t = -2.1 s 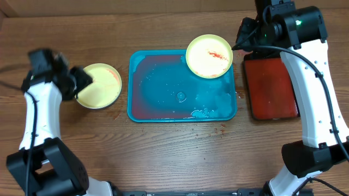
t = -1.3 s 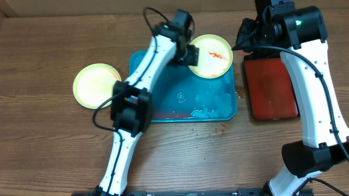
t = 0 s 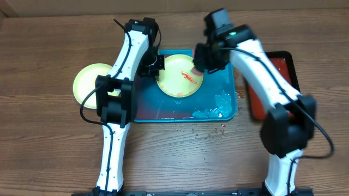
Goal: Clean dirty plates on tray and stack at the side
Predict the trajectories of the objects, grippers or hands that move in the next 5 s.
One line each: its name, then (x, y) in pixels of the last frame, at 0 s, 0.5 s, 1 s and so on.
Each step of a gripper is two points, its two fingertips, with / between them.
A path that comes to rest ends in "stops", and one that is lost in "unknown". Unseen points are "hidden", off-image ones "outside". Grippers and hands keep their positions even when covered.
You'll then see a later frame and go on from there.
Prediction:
yellow plate with red smear: (180, 76) (181, 81) (181, 81) (183, 81) (185, 82) (187, 82) (182, 81) (182, 81) (184, 81) (185, 80) (181, 73)
pink and dark sponge: (197, 62) (197, 81) (196, 82) (194, 85) (193, 88) (202, 88) (190, 84) (168, 91) (183, 91) (198, 79) (215, 52)
robot's right gripper: (198, 66)/(198, 66) (200, 83)/(200, 83) (198, 85)/(198, 85) (176, 82)/(176, 82) (182, 92)/(182, 92) (207, 88)/(207, 88) (189, 85)/(189, 85) (168, 94)/(168, 94) (190, 93)/(190, 93) (205, 77)/(205, 77) (211, 54)/(211, 54)

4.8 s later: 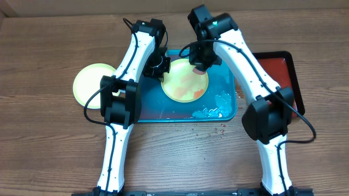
yellow plate with red smear: (184, 80) (176, 62) (157, 54) (151, 43) (154, 33) (151, 46) (127, 53) (108, 69) (96, 79) (97, 83) (97, 85)
pink and dark sponge: (199, 63) (238, 36) (259, 32) (262, 33) (263, 34) (263, 34) (263, 34) (263, 34) (265, 34) (267, 32) (273, 44)
robot's left gripper: (162, 81)/(162, 81) (153, 60)/(153, 60) (131, 49)/(131, 50) (140, 42)/(140, 42) (142, 31)/(142, 31) (141, 44)/(141, 44) (87, 55)/(87, 55) (67, 85)/(67, 85) (74, 96)/(75, 96) (64, 103)/(87, 90) (90, 59)/(114, 53)
robot's right gripper: (202, 63)/(202, 63) (242, 38)/(242, 38) (265, 36)/(265, 36) (266, 38)/(266, 38) (267, 38)/(267, 38) (267, 39)/(267, 39) (267, 39)/(268, 39) (268, 38)/(268, 38) (268, 40)/(268, 40) (271, 36)/(272, 37) (274, 47)/(275, 47)

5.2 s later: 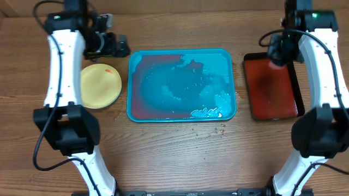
pink and dark sponge: (276, 59) (271, 84) stops
robot's left gripper: (109, 54)/(133, 51) (127, 51)/(151, 52) stops
robot's right gripper: (278, 62)/(279, 62) (269, 82)/(275, 83) (266, 54)/(294, 58) (318, 82)/outside (324, 137)/outside (298, 83)/(346, 79) (261, 102)/(296, 95) (254, 109)/(285, 104) (251, 112)/(281, 107) stops

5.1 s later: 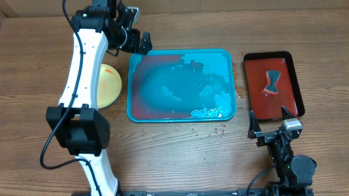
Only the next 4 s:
robot's left gripper: (127, 43)/(151, 46) (111, 43)/(142, 53) (108, 99)/(137, 109) (109, 108)/(139, 118) (108, 111)/(136, 120) stops

